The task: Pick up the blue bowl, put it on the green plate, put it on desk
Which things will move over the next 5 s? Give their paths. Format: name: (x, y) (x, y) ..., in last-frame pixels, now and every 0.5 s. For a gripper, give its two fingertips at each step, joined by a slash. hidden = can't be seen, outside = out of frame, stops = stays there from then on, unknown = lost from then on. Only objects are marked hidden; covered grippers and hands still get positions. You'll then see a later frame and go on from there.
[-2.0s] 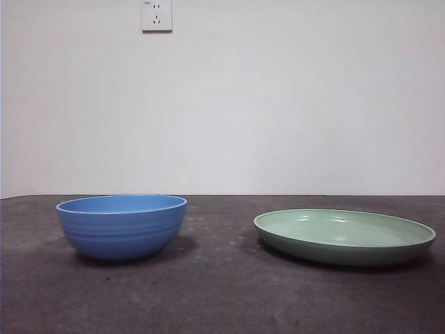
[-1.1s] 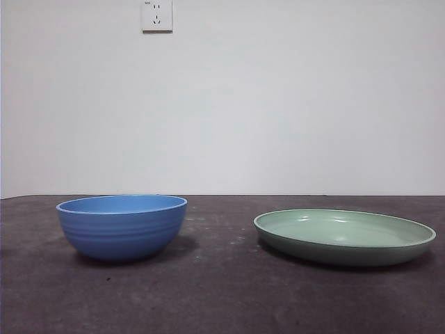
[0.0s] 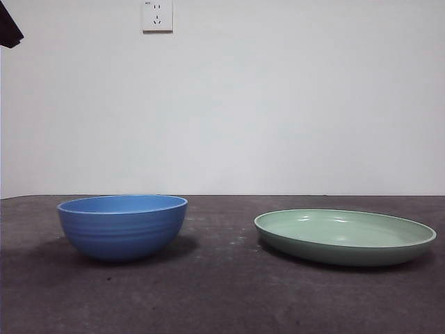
blue bowl: (122, 228) (122, 228) (122, 228) (122, 228) (122, 228) (122, 228) (122, 228) (121, 228) (169, 178) (257, 151) (316, 185)
left gripper: (15, 46)/(22, 38) (15, 47)/(23, 36) (4, 68)/(38, 11) (5, 82)/(44, 34) (29, 103)/(76, 74) (47, 178)/(95, 167) (55, 214)/(94, 210) (73, 215)/(83, 215) (121, 164)/(128, 164) (205, 140)/(212, 139) (259, 176)/(269, 172)

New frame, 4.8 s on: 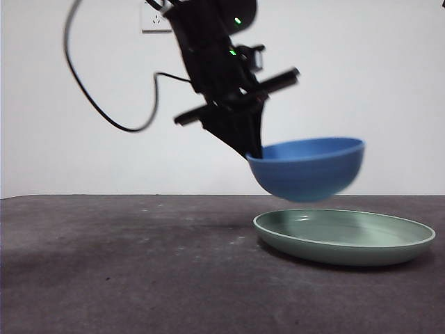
blue bowl: (306, 169) (328, 204) (336, 218) stops
left gripper: (252, 161)/(259, 159) (268, 194)/(281, 189) (274, 178)/(292, 173) (224, 73)/(245, 62) (140, 33)/(163, 15) (121, 43)/(141, 14) (114, 47)/(133, 14) stops
right gripper: outside outside outside outside outside outside outside (426, 126)/(444, 132) (416, 168)/(444, 175) (405, 213)/(438, 219) (401, 229)/(424, 232)

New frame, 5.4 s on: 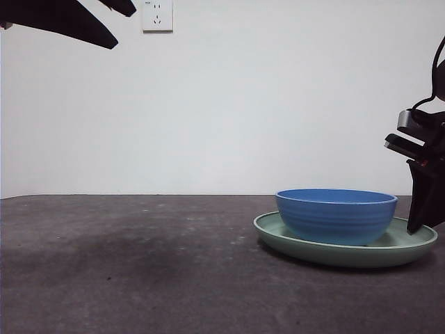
blue bowl: (336, 219) (329, 216) (319, 185) (280, 163) (236, 153) (211, 188) (210, 214) stops
green plate: (345, 239) (340, 237) (328, 204) (287, 182) (241, 172) (216, 208) (214, 235) stops
right gripper: (410, 232)/(417, 232) (404, 226)/(411, 228) (392, 197)/(398, 199) (352, 176)/(359, 177) (308, 165)/(315, 166) (285, 196)/(292, 197) (283, 223)/(290, 225) (281, 211)/(296, 218) (292, 152)/(314, 163) (316, 58)/(338, 76) (335, 26)/(355, 51)

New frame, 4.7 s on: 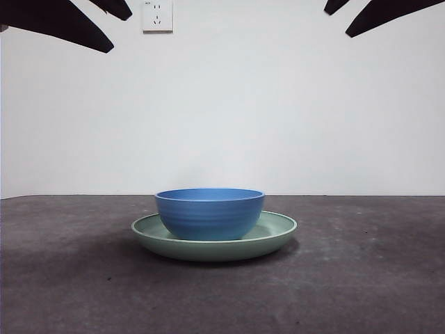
left gripper: (111, 50)/(129, 17) (111, 50)/(129, 17) (111, 50)/(128, 18) (116, 39)/(122, 29) (117, 38)/(122, 30) (112, 32)/(118, 24) outside outside outside outside outside
right gripper: (327, 13)/(349, 35) (341, 37)/(361, 64) (342, 39)/(361, 66) (347, 48)/(355, 57) stops

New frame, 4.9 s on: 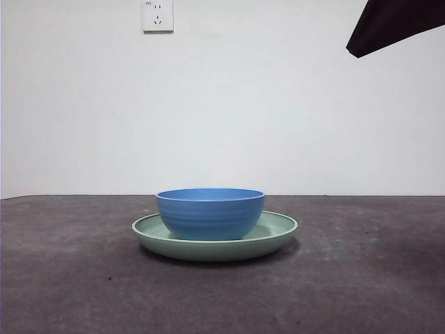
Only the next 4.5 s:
right gripper: (348, 49)/(355, 56) (349, 49)/(355, 55) (361, 39)/(368, 45) outside outside outside outside outside outside outside

